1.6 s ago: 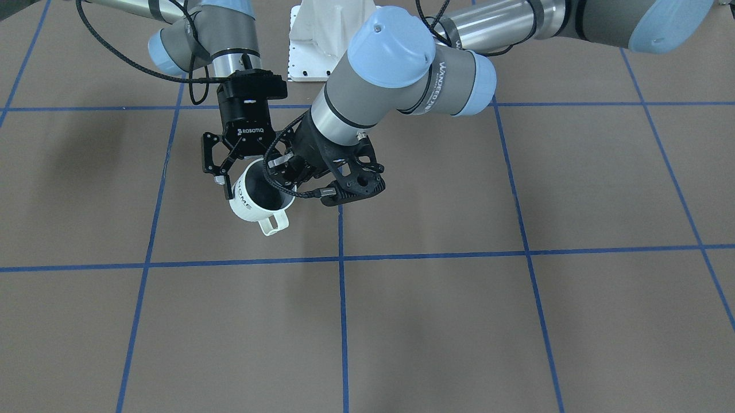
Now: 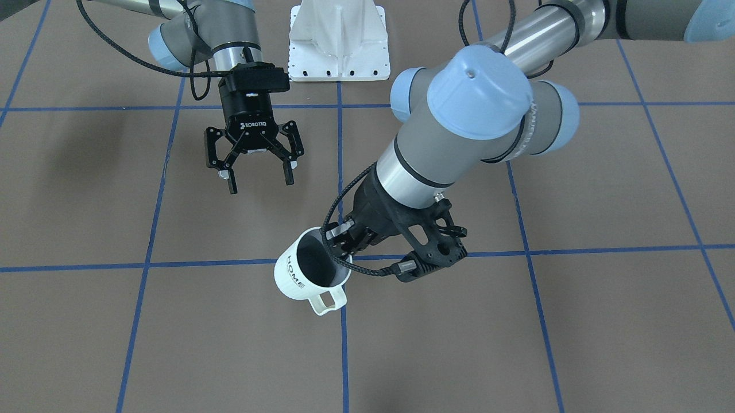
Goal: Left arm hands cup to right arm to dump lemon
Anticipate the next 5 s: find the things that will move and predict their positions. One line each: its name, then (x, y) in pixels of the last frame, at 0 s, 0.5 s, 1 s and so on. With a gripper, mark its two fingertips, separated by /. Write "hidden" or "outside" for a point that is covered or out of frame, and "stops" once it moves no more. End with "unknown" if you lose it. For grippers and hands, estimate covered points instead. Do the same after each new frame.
white mug: (311, 270) (401, 282) (490, 294) (561, 268) (623, 227) (640, 187) (619, 176) (604, 172) stops
robot's left gripper: (340, 256)/(338, 257) (411, 284)/(408, 284) (516, 287)/(513, 287) (591, 281)/(589, 281) (650, 217)/(648, 218) (668, 174)/(666, 174) (634, 167)/(633, 167) (624, 164)/(621, 165) (639, 158)/(607, 165) (672, 161)/(632, 163) outside
robot's right gripper: (289, 185)/(237, 194) (269, 204)/(215, 216) (197, 234)/(137, 249) (110, 234)/(44, 248) (30, 200)/outside outside outside outside outside outside outside

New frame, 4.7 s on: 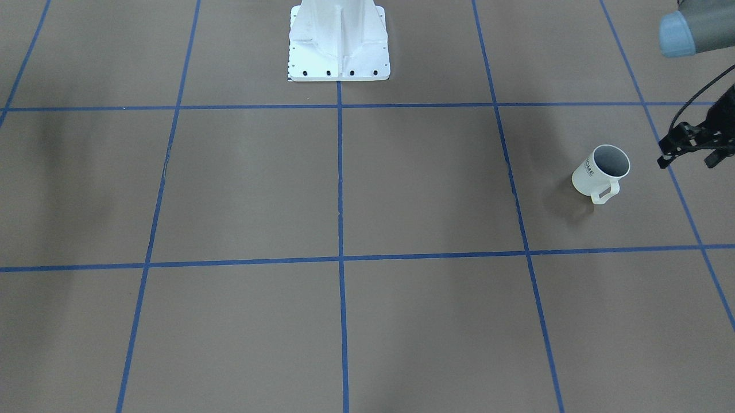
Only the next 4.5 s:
robot's left gripper: (708, 166)/(663, 166) outside outside outside stops

